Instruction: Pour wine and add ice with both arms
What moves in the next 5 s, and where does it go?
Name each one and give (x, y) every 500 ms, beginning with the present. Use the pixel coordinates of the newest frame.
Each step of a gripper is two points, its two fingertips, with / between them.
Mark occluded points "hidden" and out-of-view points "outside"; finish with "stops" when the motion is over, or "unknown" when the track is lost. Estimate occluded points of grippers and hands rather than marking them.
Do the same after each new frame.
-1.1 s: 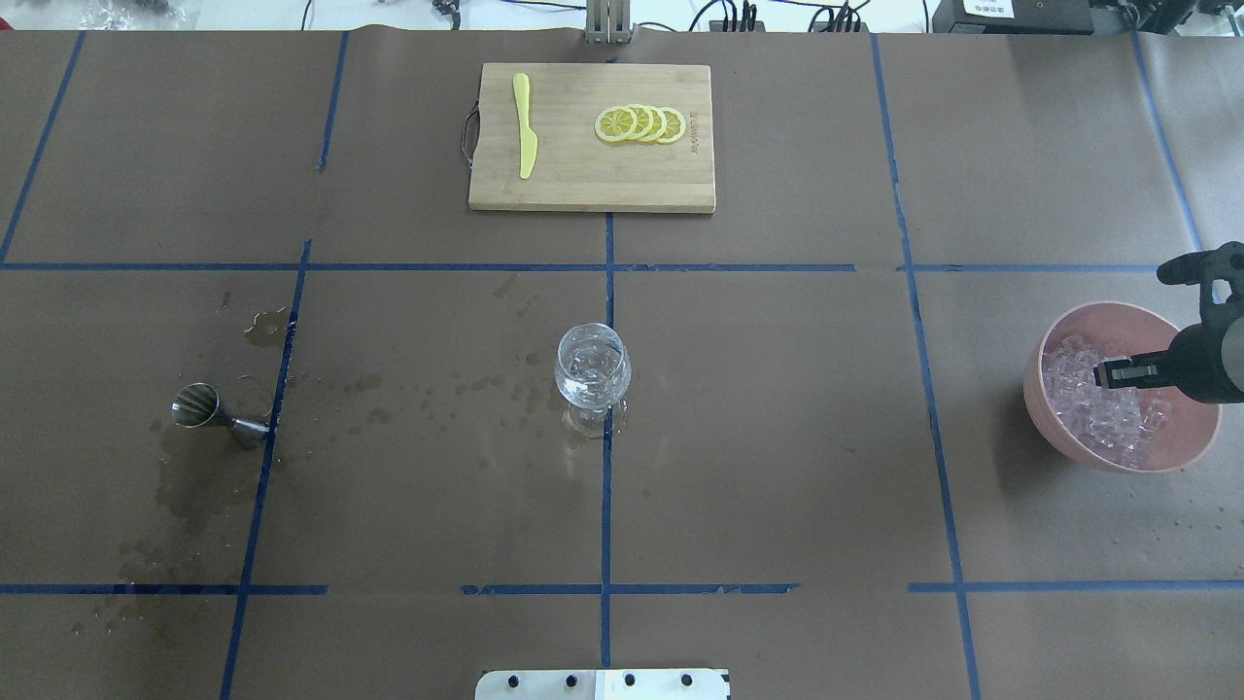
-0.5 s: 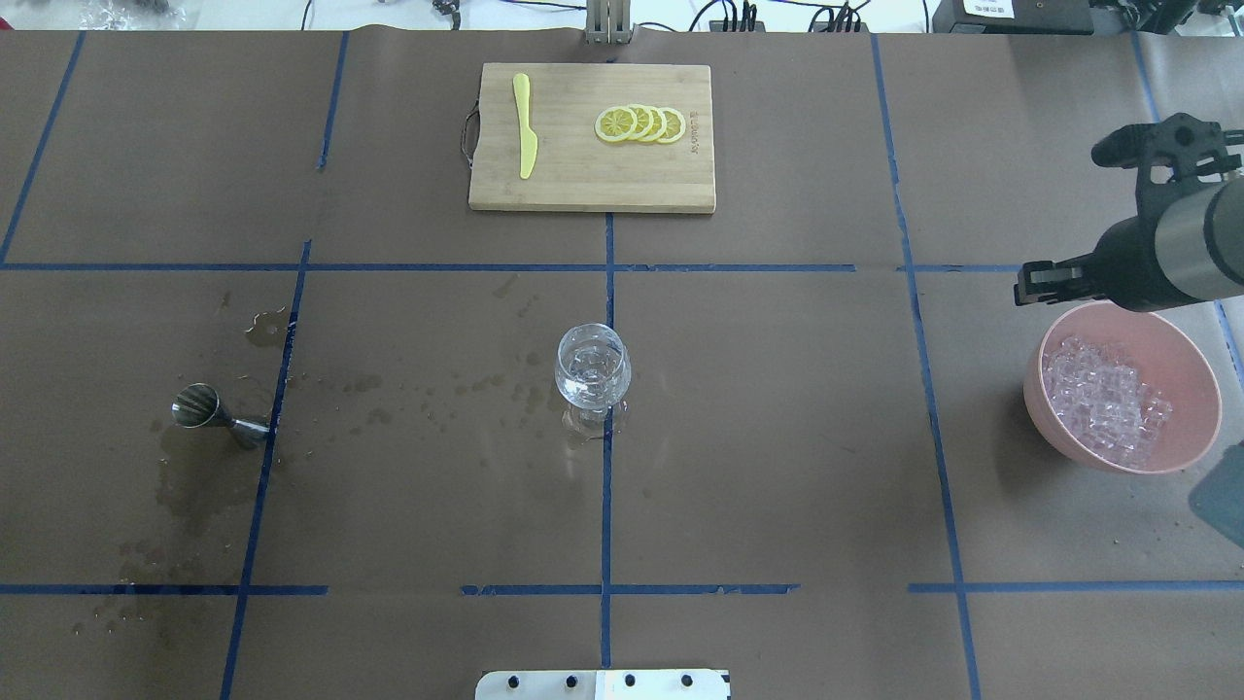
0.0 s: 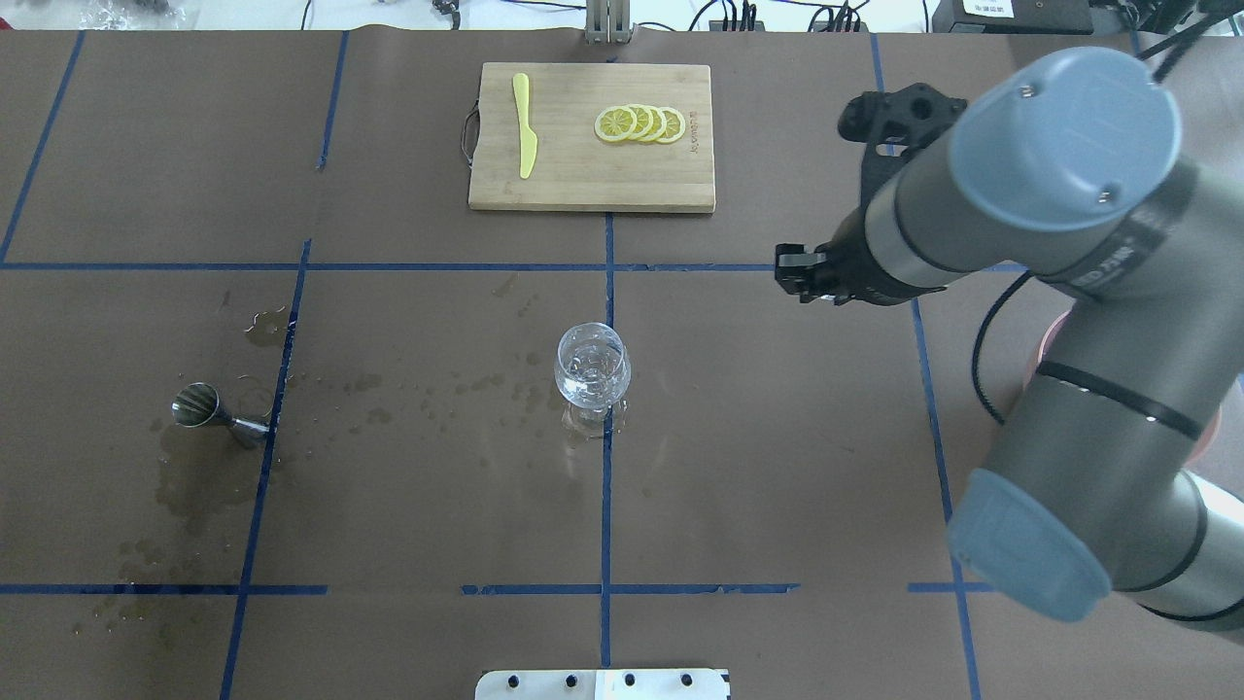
robot's right gripper: (798, 300)/(826, 302) (639, 303)/(667, 305) (581, 338)/(608, 340) (578, 362)/(605, 363) (580, 363)/(607, 365) (549, 360)/(630, 365) (569, 314)/(666, 318) (753, 232)/(846, 218) (999, 222)/(1080, 195) outside outside

